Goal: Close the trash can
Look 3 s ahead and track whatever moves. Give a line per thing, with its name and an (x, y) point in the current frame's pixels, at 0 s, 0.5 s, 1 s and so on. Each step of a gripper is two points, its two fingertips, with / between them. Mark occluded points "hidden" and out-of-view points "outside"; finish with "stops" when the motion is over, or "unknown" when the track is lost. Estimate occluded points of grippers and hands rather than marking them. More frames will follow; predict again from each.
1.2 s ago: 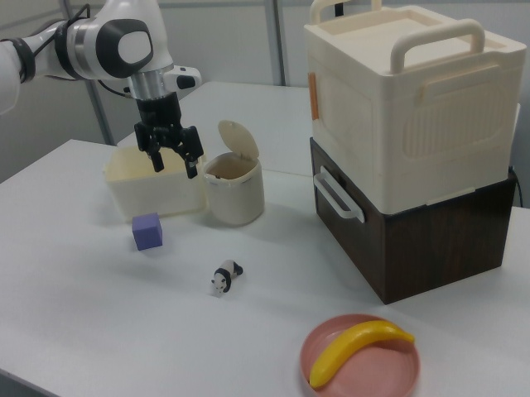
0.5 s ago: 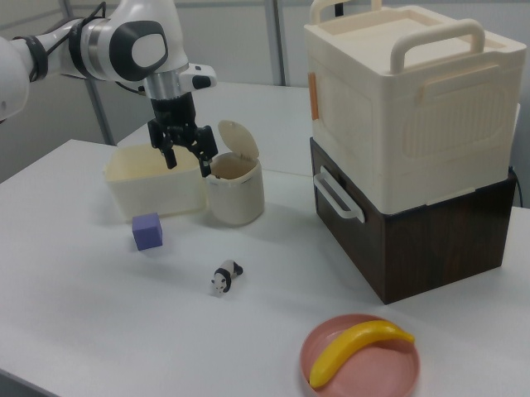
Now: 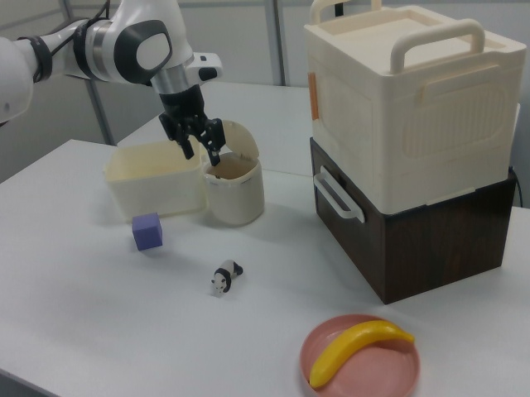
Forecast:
cream trash can lid: (238, 141) (238, 141) (238, 141) (236, 149) (232, 160) (231, 164) (231, 166)
gripper: (218, 163)/(193, 158) (222, 127)/(222, 127) (241, 109)/(241, 109) (242, 121)/(242, 121) (230, 153)/(230, 153) (226, 167)/(225, 167) (222, 158)/(221, 157)

